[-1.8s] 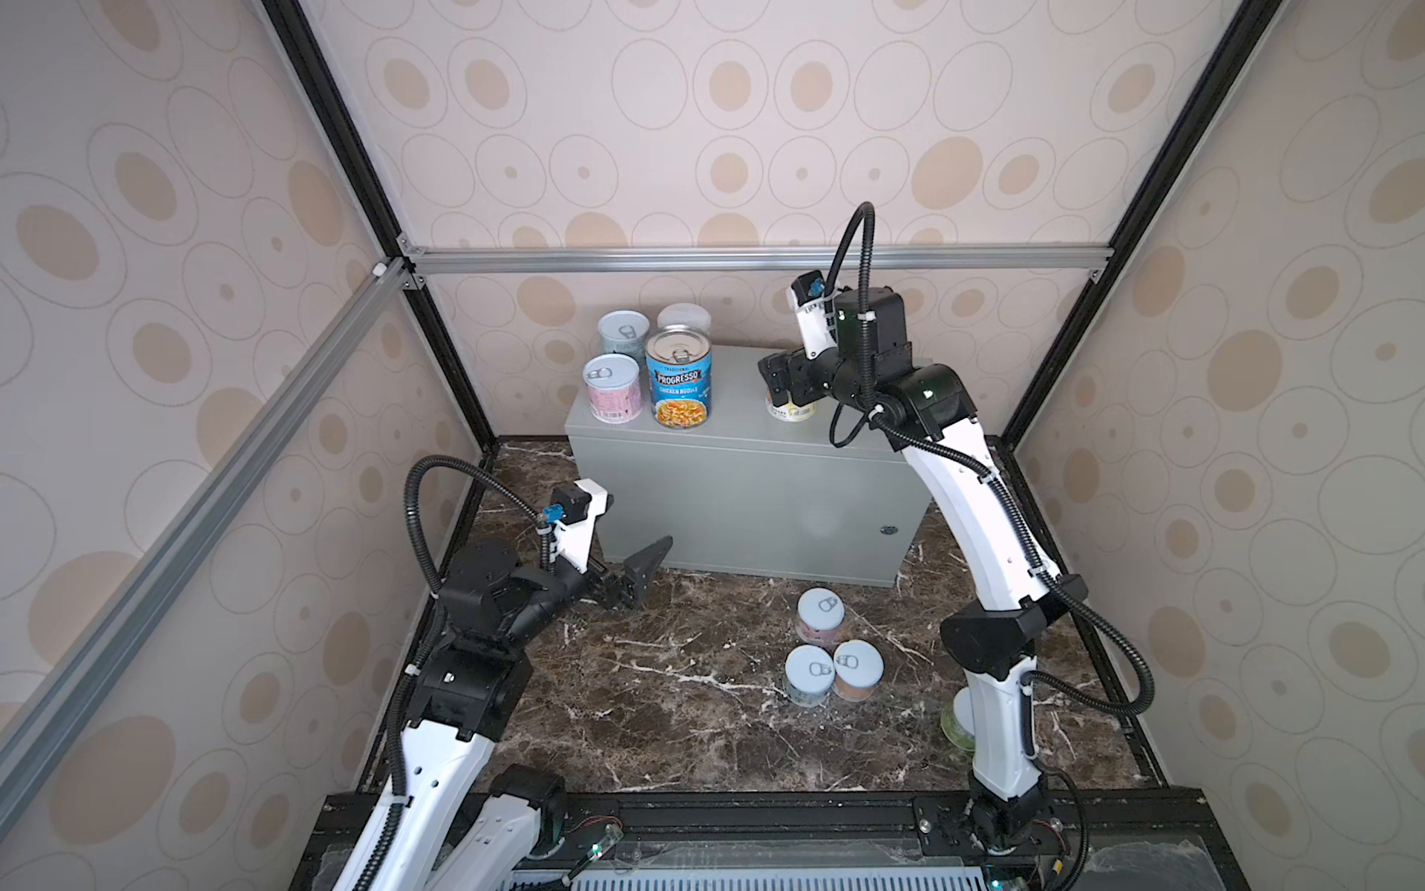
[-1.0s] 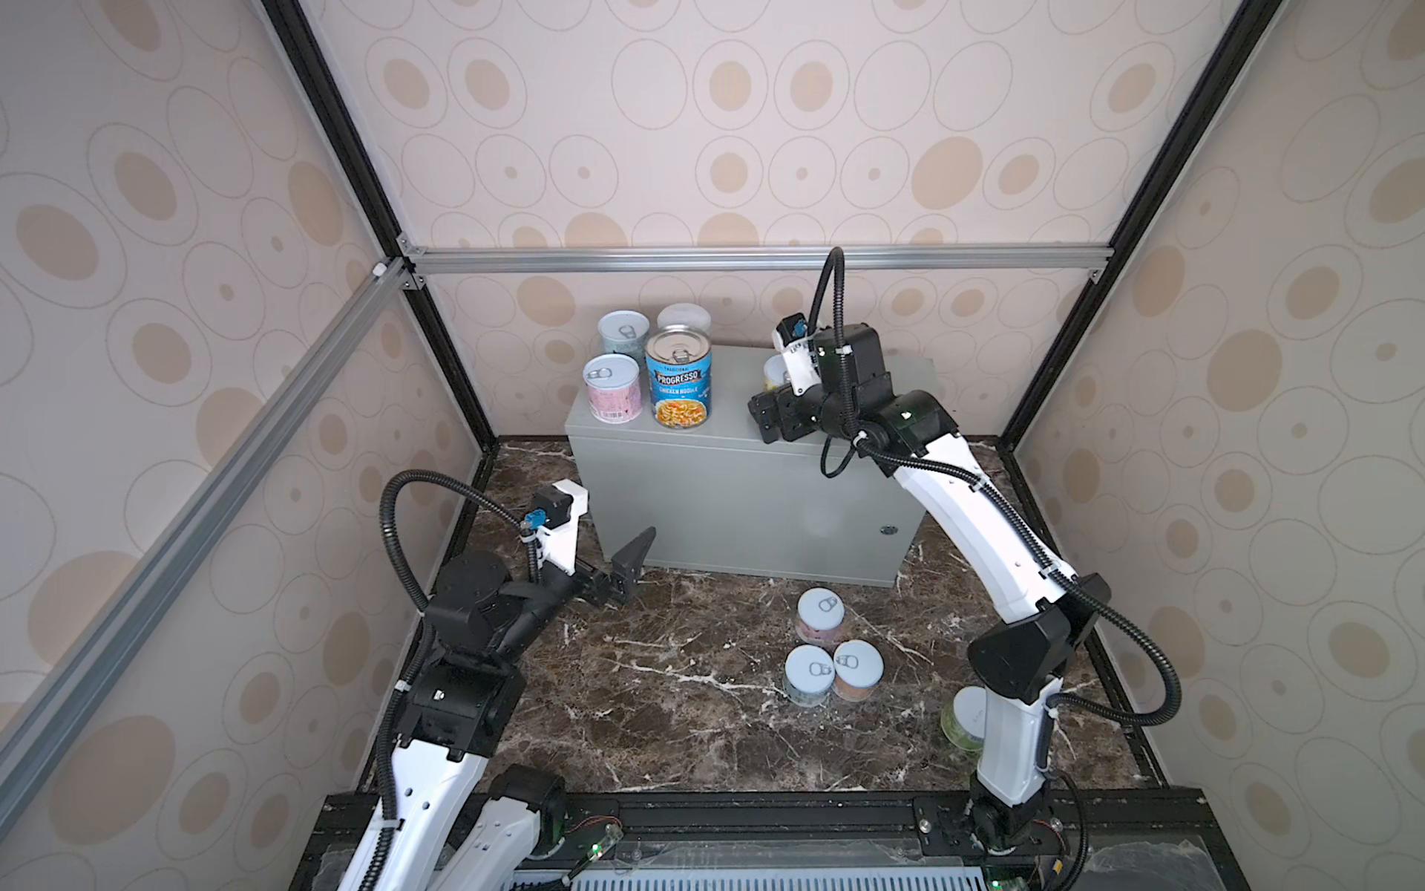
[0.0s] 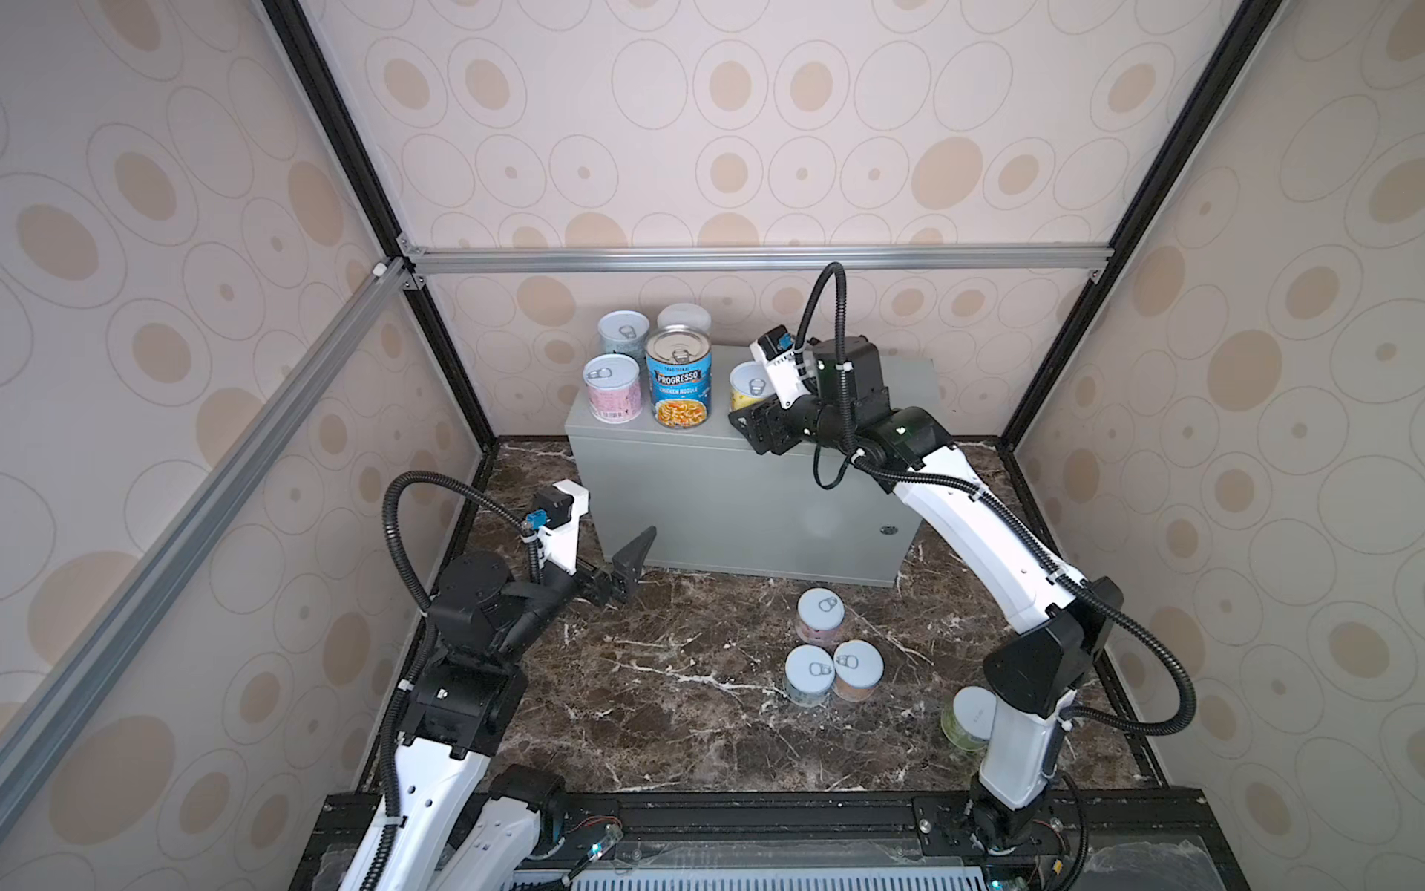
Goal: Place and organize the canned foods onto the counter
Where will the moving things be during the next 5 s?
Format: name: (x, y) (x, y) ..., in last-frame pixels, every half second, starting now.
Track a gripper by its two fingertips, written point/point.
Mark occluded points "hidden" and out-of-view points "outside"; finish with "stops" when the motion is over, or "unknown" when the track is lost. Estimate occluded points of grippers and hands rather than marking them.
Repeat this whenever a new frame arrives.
yellow can: (755, 392) (742, 390) (742, 386) (754, 372) (761, 365) (760, 364) (754, 358) (748, 350) stops
right gripper: (730, 417)/(781, 390) (718, 413)/(770, 387) (717, 408)/(769, 383) (727, 395)/(780, 372) (747, 395)/(796, 371) (747, 391)/(794, 367) (739, 381)/(786, 358) (734, 374)/(779, 352) (733, 371)/(776, 350) (731, 374)/(778, 354) (744, 449)/(797, 427)

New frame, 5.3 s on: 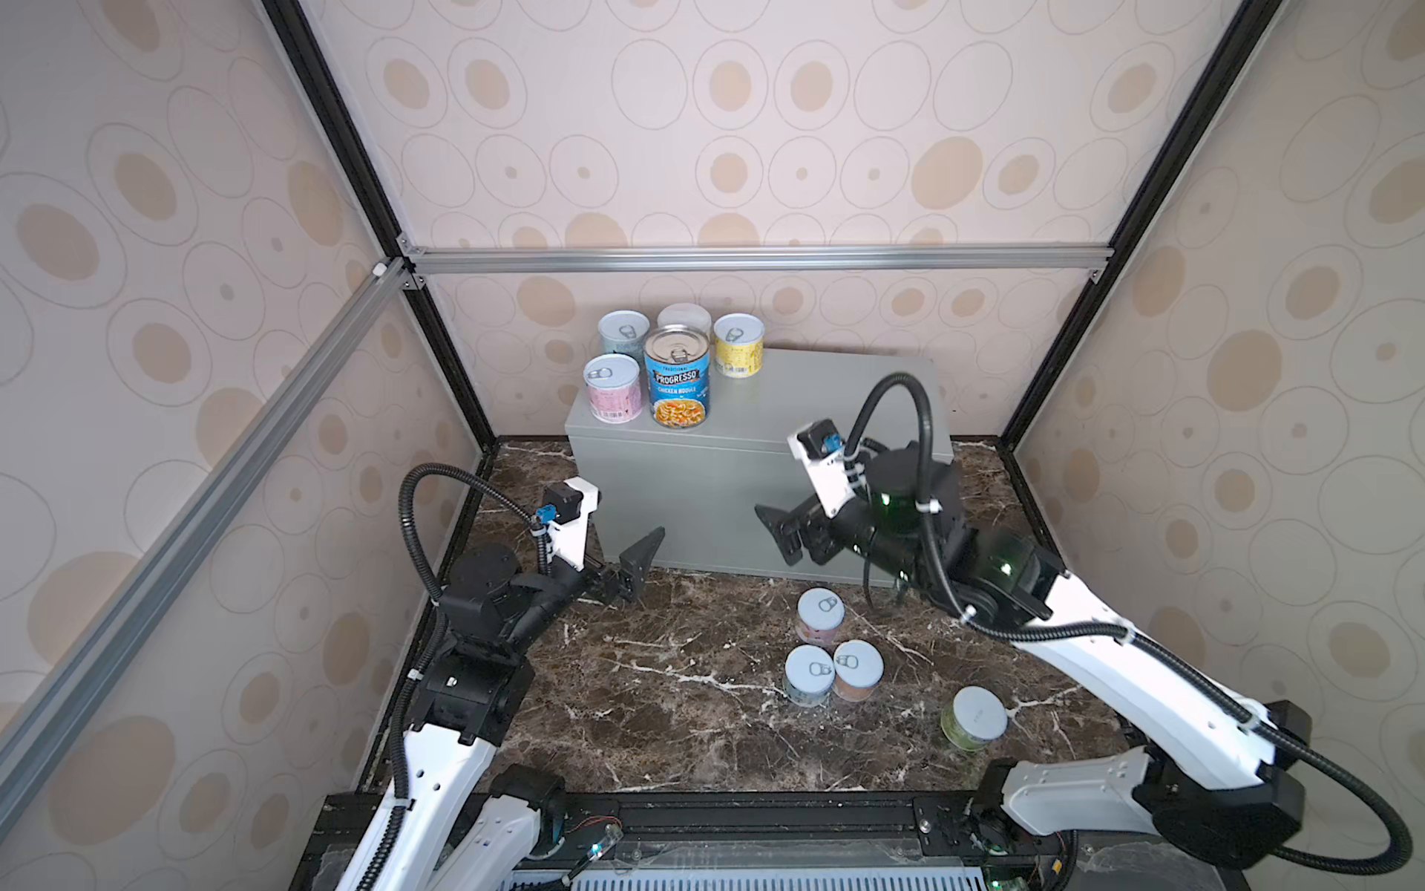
light blue can: (808, 675) (808, 675) (808, 675) (808, 675) (808, 675) (808, 675) (806, 675) (795, 676) (796, 671) (793, 649) (783, 530)
left gripper: (666, 528)/(601, 490) (677, 532)/(619, 492) (690, 537)/(641, 488) (695, 541)/(646, 491) (701, 553)/(656, 502) (703, 590)/(666, 540) (715, 617)/(682, 564) (716, 612)/(682, 561) (713, 595)/(673, 545) (708, 574)/(663, 525) (697, 542)/(647, 496)
right gripper: (755, 508)/(810, 483) (775, 675)/(826, 653) (757, 688)/(810, 659) (766, 674)/(819, 650) (773, 668)/(827, 648) (777, 664)/(830, 649) (773, 666)/(827, 652) (762, 681)/(815, 661) (769, 680)/(817, 657) (771, 663)/(816, 635) (761, 545)/(808, 517)

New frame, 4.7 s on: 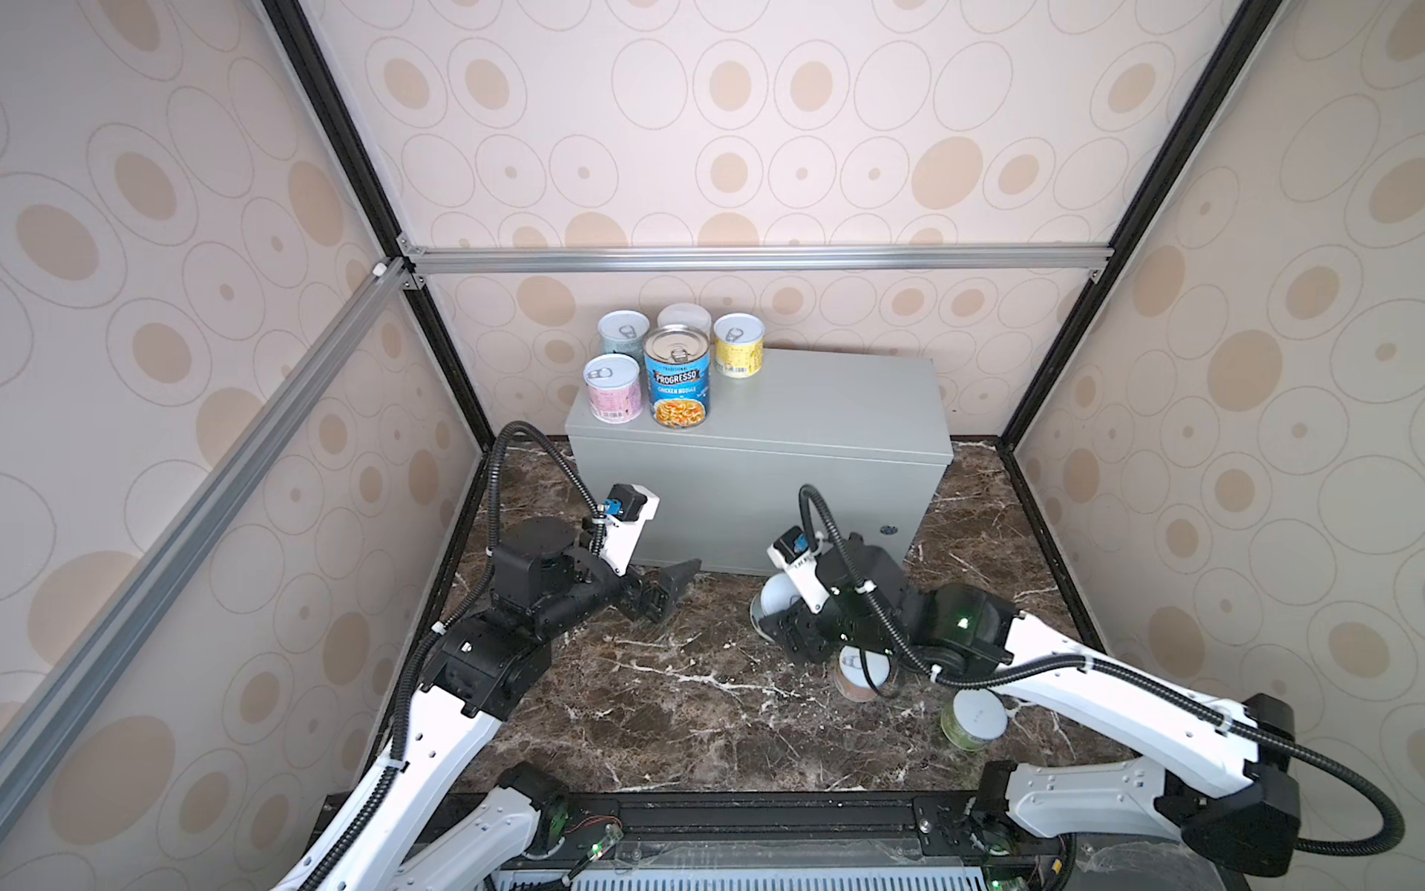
light blue can: (781, 606) (784, 491) (782, 407) (762, 397) (752, 397) (749, 399) (753, 399) (756, 399) (749, 396) stops
left gripper: (701, 561)/(655, 512) (695, 533)/(643, 488) (692, 513)/(638, 469) stops
right gripper: (762, 621)/(806, 593) (760, 507)/(809, 479) (755, 421)/(806, 395) (736, 409)/(787, 386) (726, 405)/(778, 384) (725, 411)/(777, 388) (734, 420)/(785, 394) (741, 418)/(788, 393) (735, 414)/(782, 390) stops

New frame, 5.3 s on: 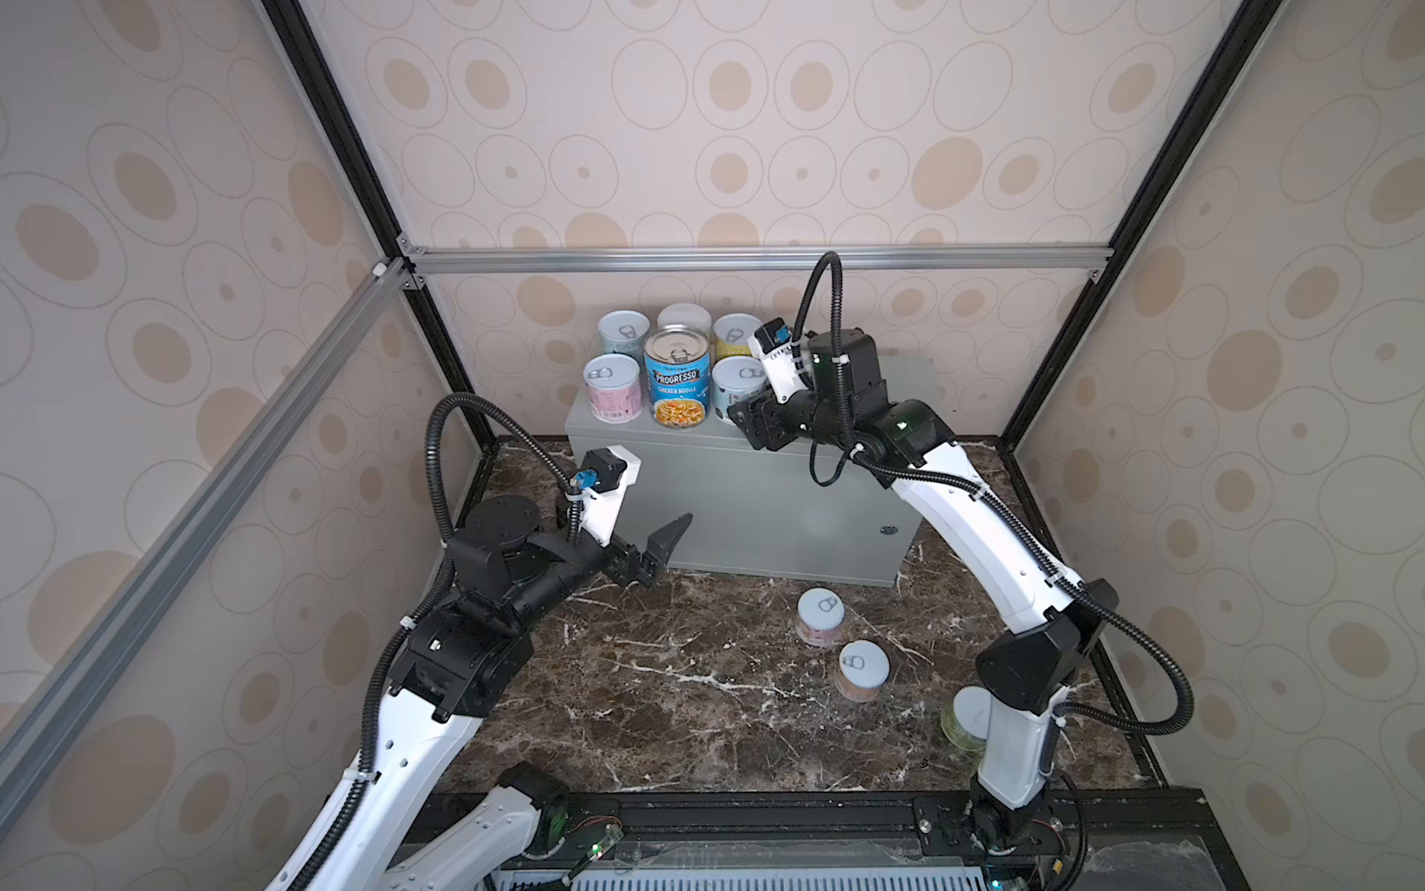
pink can: (819, 617) (819, 617) (819, 617) (819, 617) (819, 617) (819, 617) (819, 617) (819, 617) (819, 617) (815, 572) (816, 466)
left gripper: (690, 512)/(637, 468) (690, 515)/(635, 470) (688, 518)/(631, 474) (694, 527)/(638, 481) (702, 536)/(647, 488) (709, 541)/(655, 491) (712, 541)/(661, 488) (715, 541)/(666, 487) (715, 539)/(668, 486) (715, 530)/(663, 478) (714, 522)/(661, 468)
right gripper: (728, 410)/(773, 385) (726, 410)/(773, 385) (744, 441)/(795, 419) (766, 513)/(817, 493) (788, 595)/(839, 578) (795, 636)/(849, 621) (793, 620)/(846, 608) (793, 610)/(846, 601) (793, 610)/(844, 601) (788, 576)/(840, 561) (785, 478)/(843, 454)

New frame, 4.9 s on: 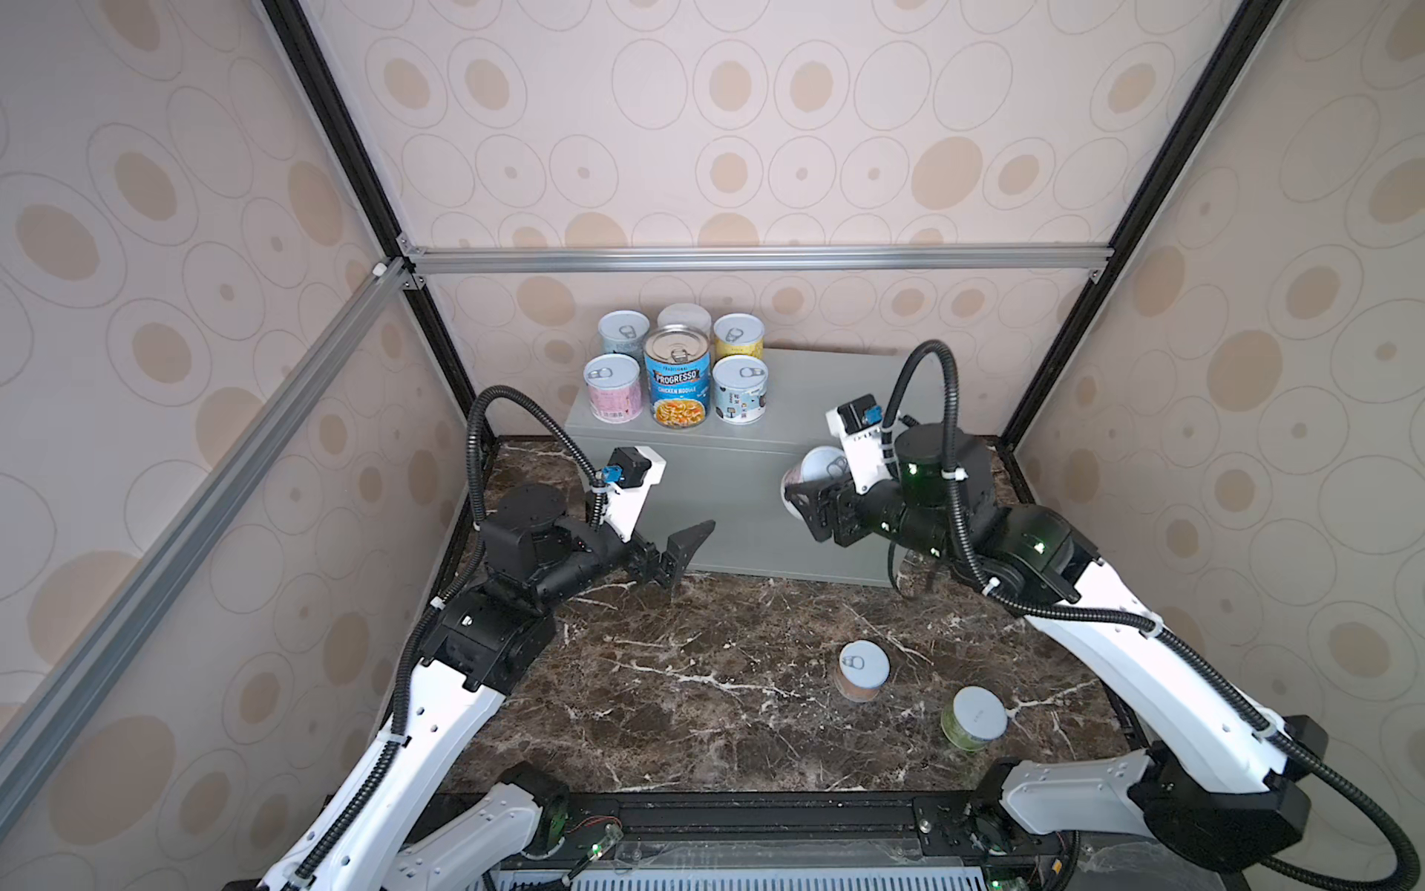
pink can: (817, 481) (810, 405) (806, 383) (808, 381) (806, 381) (806, 373) (799, 363) (795, 357) stops
right gripper: (786, 495)/(844, 470) (779, 410)/(837, 392) (775, 385)/(830, 372) (777, 370)/(835, 363) (784, 392)/(837, 376) (787, 383)/(837, 367) (780, 372)/(831, 356) (777, 366)/(827, 351) stops

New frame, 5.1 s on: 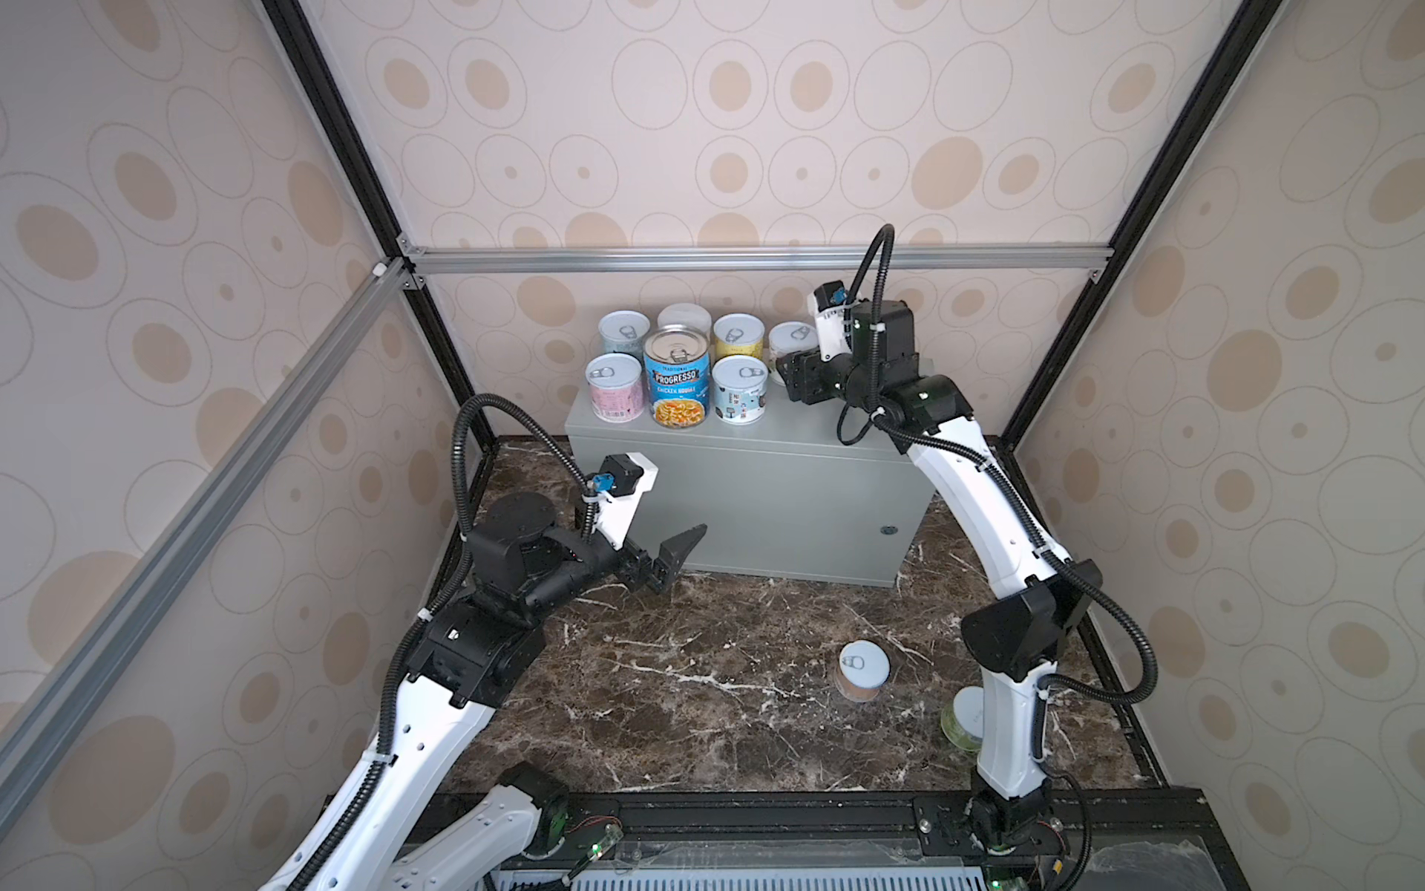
peach can: (859, 670) (859, 670) (859, 670) (859, 670) (857, 664) (845, 631) (833, 599) (835, 494) (826, 413) (815, 394) (813, 392)
right gripper: (777, 361)/(826, 345) (775, 374)/(830, 359) (854, 450)/(912, 440) (863, 605)/(920, 594) (841, 661)/(894, 647) (824, 634)/(878, 618) (808, 608)/(862, 589) (808, 507)/(863, 483) (799, 422)/(854, 402) (788, 400)/(841, 384) (786, 396)/(839, 381)

